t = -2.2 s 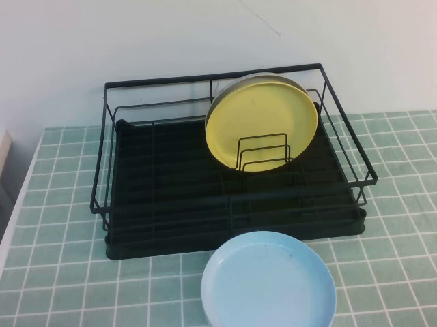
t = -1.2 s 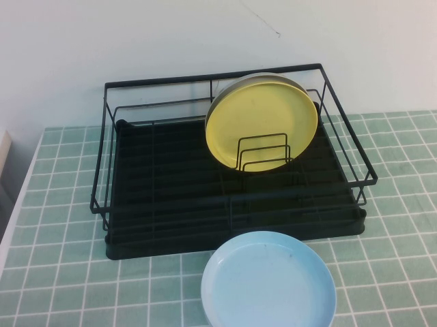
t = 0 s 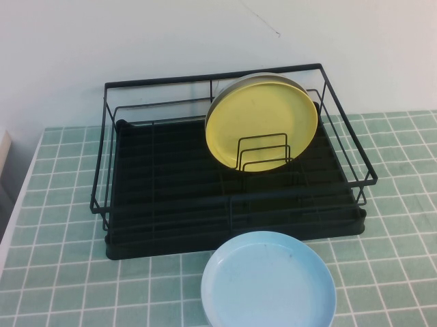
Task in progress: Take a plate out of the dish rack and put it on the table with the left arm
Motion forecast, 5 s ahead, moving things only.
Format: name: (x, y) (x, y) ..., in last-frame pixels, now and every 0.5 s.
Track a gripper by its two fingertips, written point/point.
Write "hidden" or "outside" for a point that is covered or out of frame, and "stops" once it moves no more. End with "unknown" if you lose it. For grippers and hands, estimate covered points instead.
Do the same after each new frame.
yellow plate: (262, 127) (262, 127) (262, 127) (262, 127) (262, 127) (262, 127) (262, 127) (262, 127) (262, 127) (267, 126) (274, 118)
robot's left gripper: outside outside outside outside (20, 150)/(20, 150) (150, 131)/(150, 131) (213, 105)/(223, 112) (227, 97)/(248, 114) (234, 95)/(253, 114) (239, 96)/(256, 113) (246, 103)/(248, 106)

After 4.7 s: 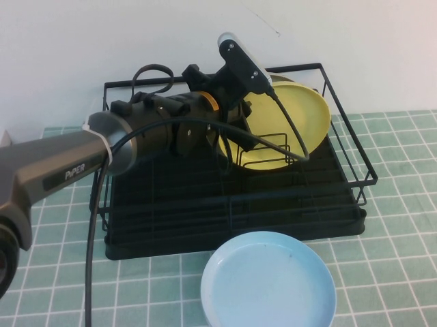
yellow plate: (274, 126) (274, 112) (268, 72) (255, 160) (278, 234) (270, 259) (269, 281) (270, 286) stops
robot's left gripper: (245, 101)/(250, 108) (245, 95)/(247, 98) (228, 43)/(231, 46) (192, 121)/(196, 123) (227, 207)/(231, 208) (212, 243)/(216, 244) (206, 253)/(223, 255) (182, 210)/(211, 220) (114, 159)/(115, 159) (52, 204)/(53, 204) (52, 204)/(53, 204)

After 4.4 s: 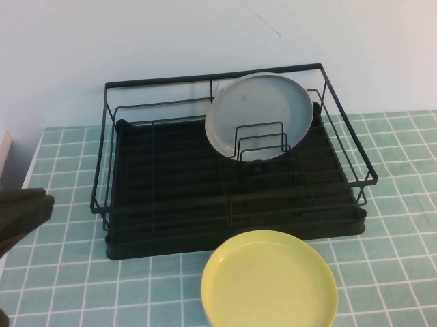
robot's left gripper: (54, 201)/(54, 201) (52, 204)/(53, 204) (56, 169)/(56, 169) (40, 159)/(40, 159) (1, 243)/(2, 243) outside outside stops

